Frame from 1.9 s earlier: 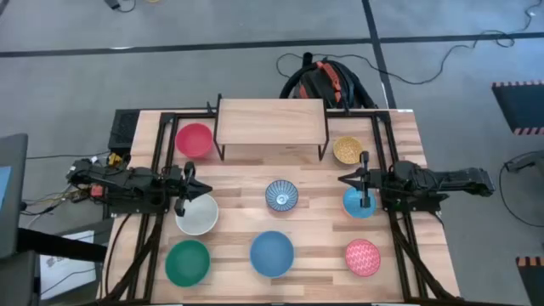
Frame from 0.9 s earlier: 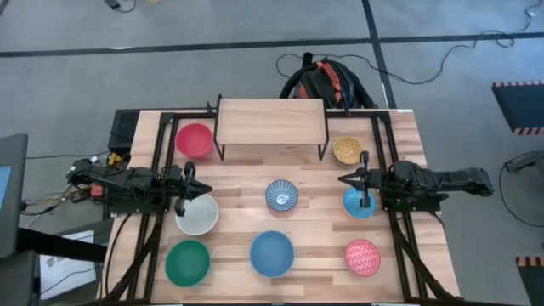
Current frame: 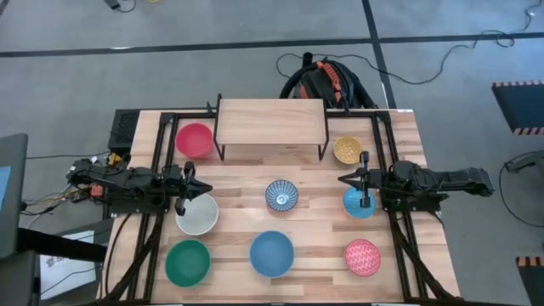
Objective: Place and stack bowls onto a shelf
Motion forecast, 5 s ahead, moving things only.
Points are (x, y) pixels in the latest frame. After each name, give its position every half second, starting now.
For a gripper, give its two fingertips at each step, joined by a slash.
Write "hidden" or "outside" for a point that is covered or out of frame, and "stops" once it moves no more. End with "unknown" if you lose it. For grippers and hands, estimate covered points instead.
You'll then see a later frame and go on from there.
robot's left gripper: (213, 189)/(213, 189) (213, 188)/(213, 188) (213, 183)/(213, 185) (210, 175)/(211, 180) (201, 156)/(204, 161) (192, 140)/(198, 143) (180, 124)/(192, 125) (175, 130)/(187, 127) (172, 144)/(185, 142) (177, 155)/(185, 153) (180, 149)/(180, 149)
robot's right gripper: (338, 180)/(338, 178) (340, 173)/(340, 172) (339, 166)/(339, 165) (343, 158)/(342, 157) (334, 149)/(335, 148) (329, 135)/(330, 134) (323, 141)/(326, 140) (322, 145)/(326, 144) stops

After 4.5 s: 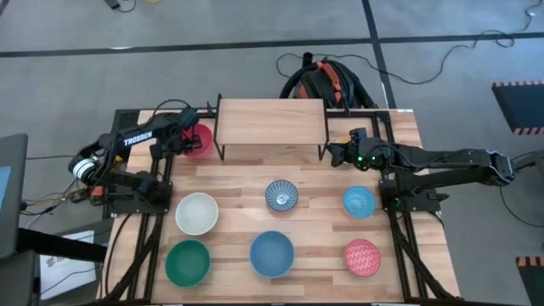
red bowl: (194, 140) (196, 139) (184, 134) (208, 119) (232, 103) (241, 110) stops
robot's left gripper: (177, 155)/(185, 153) (180, 149)/(180, 149) (167, 136)/(167, 136) (186, 90)/(186, 90) (220, 92)/(220, 92) (229, 107)/(229, 107) (227, 108)/(227, 108) (225, 99)/(230, 101) (222, 81)/(228, 84) (215, 81)/(218, 84) (227, 139)/(227, 143)
robot's right gripper: (325, 146)/(329, 144) (325, 147)/(327, 147) (324, 148)/(325, 148) (320, 146)/(322, 146) (321, 144)/(322, 144) (322, 141)/(323, 141) (324, 137)/(325, 137) (323, 138)/(324, 138) (326, 132)/(327, 132) (323, 118)/(324, 117) (310, 141)/(310, 140)

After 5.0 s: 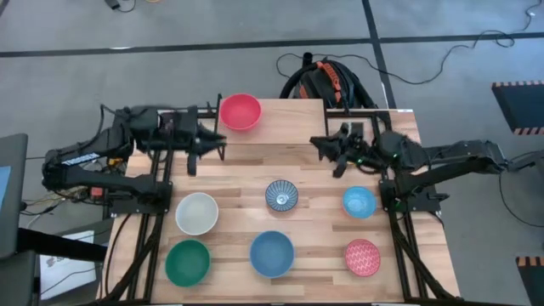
large blue bowl: (272, 254) (272, 254) (272, 254) (274, 253) (275, 252) (277, 247) (278, 242) (267, 220) (264, 210) (258, 201) (232, 164)
robot's left gripper: (227, 139)/(227, 143) (228, 182)/(227, 186) (226, 188)/(225, 195) (223, 177)/(225, 187) (223, 180)/(224, 189) (223, 179)/(225, 189) (238, 185)/(240, 196) (254, 189)/(255, 201) (254, 188)/(256, 194) (254, 178)/(254, 178) (225, 145)/(225, 145)
robot's right gripper: (310, 141)/(310, 140) (288, 177)/(289, 175) (281, 221)/(286, 217) (289, 247)/(298, 242) (288, 242)/(295, 238) (291, 243)/(292, 242) (294, 229)/(294, 229) (285, 204)/(285, 203) (282, 197)/(282, 196) (279, 193)/(284, 188) (266, 183)/(271, 171)

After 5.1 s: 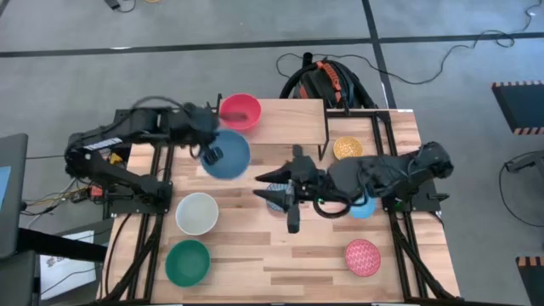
large blue bowl: (225, 155) (231, 113) (236, 104) (236, 105) (236, 108) (237, 111) stops
robot's left gripper: (219, 131)/(219, 131) (222, 95)/(222, 95) (224, 92)/(224, 92) (226, 91)/(226, 91) (226, 93)/(230, 96) (223, 81)/(230, 83) (226, 85)/(234, 86) (218, 94)/(227, 97) (218, 95)/(227, 98) (221, 127)/(230, 132) (209, 160)/(215, 166)
robot's right gripper: (254, 189)/(256, 177) (260, 180)/(265, 173) (270, 174)/(276, 170) (252, 182)/(257, 178) (264, 151)/(268, 147) (285, 118)/(286, 114) (296, 112)/(295, 108) (292, 123)/(292, 120) (293, 120)/(291, 116) (279, 137)/(278, 133) (261, 163)/(265, 160)

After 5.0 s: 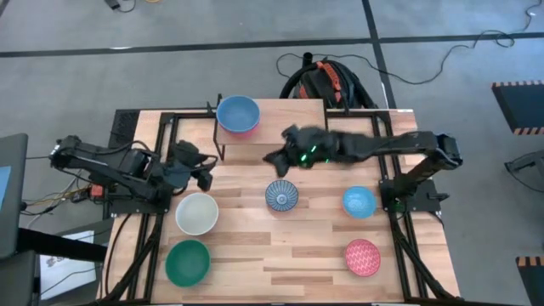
white bowl: (197, 213) (197, 213) (197, 213) (197, 213) (202, 213) (211, 216) (223, 216) (222, 216) (220, 211) (220, 206) (219, 201)
robot's left gripper: (210, 158)/(216, 164) (198, 178)/(204, 184) (187, 178)/(194, 183) (182, 180)/(189, 185) (182, 182)/(188, 187) (182, 184)/(188, 189) (187, 190)/(194, 196) (198, 196)/(204, 202) (195, 192)/(200, 197) (198, 184)/(206, 191) (201, 188)/(205, 193)
robot's right gripper: (263, 159)/(266, 156) (241, 194)/(245, 192) (219, 200)/(224, 196) (212, 205)/(221, 199) (217, 206)/(225, 201) (225, 206)/(227, 205) (239, 203)/(240, 203) (237, 202)/(237, 202) (239, 198)/(240, 197) (238, 191)/(238, 190) (234, 187)/(234, 186)

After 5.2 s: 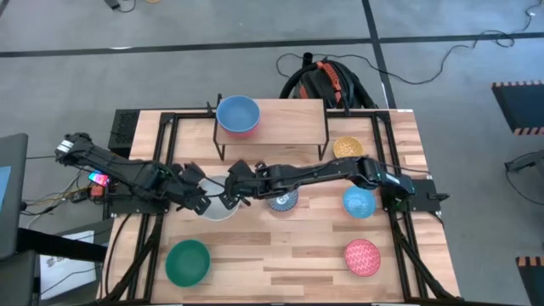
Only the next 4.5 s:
white bowl: (218, 199) (213, 196) (214, 183) (222, 139) (234, 107) (238, 106) (236, 109) (239, 111) stops
robot's left gripper: (201, 186)/(205, 191) (203, 185)/(203, 185) (204, 168)/(204, 168) (209, 123)/(209, 123) (221, 91)/(221, 91) (225, 98)/(225, 98) (221, 98)/(227, 100) (215, 77)/(223, 80) (222, 87)/(230, 90) (216, 80)/(224, 84)
robot's right gripper: (233, 183)/(233, 182) (230, 186)/(232, 184) (243, 159)/(248, 154) (270, 145)/(275, 139) (286, 152)/(290, 145) (291, 148)/(295, 142) stops

